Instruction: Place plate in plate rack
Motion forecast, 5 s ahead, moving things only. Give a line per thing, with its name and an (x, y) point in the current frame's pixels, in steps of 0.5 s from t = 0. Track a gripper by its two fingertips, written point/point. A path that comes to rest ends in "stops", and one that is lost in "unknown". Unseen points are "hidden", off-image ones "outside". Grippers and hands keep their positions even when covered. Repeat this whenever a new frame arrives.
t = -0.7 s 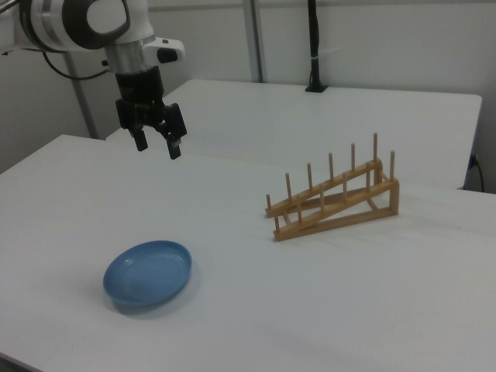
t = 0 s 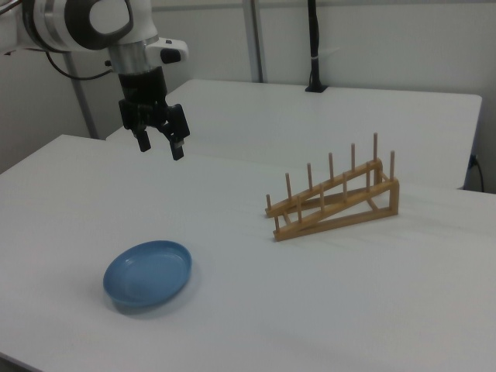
blue plate: (147, 274) (147, 274) (147, 274) (147, 274) (147, 274) (149, 272) (152, 268) (198, 226) (246, 182) (293, 138) (309, 137)
gripper: (176, 156)/(146, 149) (180, 158)/(145, 154) (188, 202)/(146, 203) (196, 244)/(164, 246) (191, 262)/(172, 264) (193, 269)/(179, 270) (192, 259)/(189, 259) (208, 202)/(206, 203) (265, 144)/(263, 145) (319, 123)/(317, 124) (339, 123)/(338, 123)

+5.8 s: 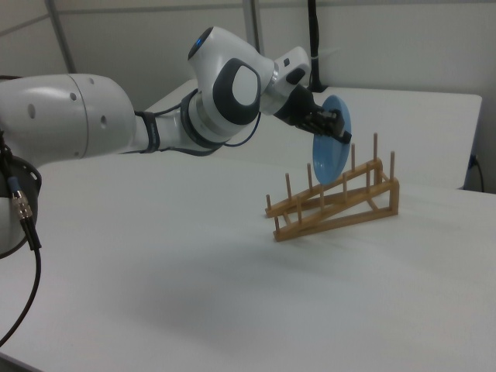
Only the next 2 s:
blue plate: (332, 140) (332, 145) (332, 156) (332, 167) (332, 167)
gripper: (346, 138)/(344, 138) (347, 141)/(345, 141) (350, 151)/(344, 153) (349, 144)/(324, 150) (309, 130)/(287, 126)

